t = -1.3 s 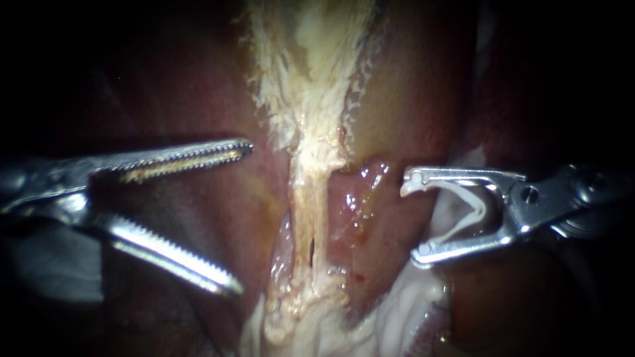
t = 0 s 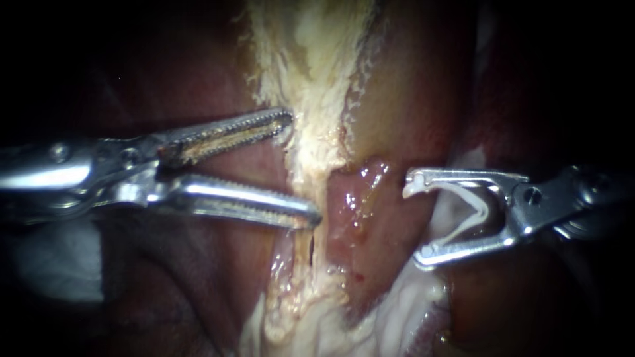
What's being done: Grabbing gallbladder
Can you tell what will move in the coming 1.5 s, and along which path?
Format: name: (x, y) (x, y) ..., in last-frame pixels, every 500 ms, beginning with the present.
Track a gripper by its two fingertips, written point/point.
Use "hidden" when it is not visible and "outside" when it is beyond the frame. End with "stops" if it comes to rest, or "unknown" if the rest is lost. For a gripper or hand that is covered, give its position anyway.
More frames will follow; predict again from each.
left gripper: (291, 117)/(319, 218) (287, 105)/(321, 185) (291, 113)/(310, 156) (295, 122)/(298, 134)

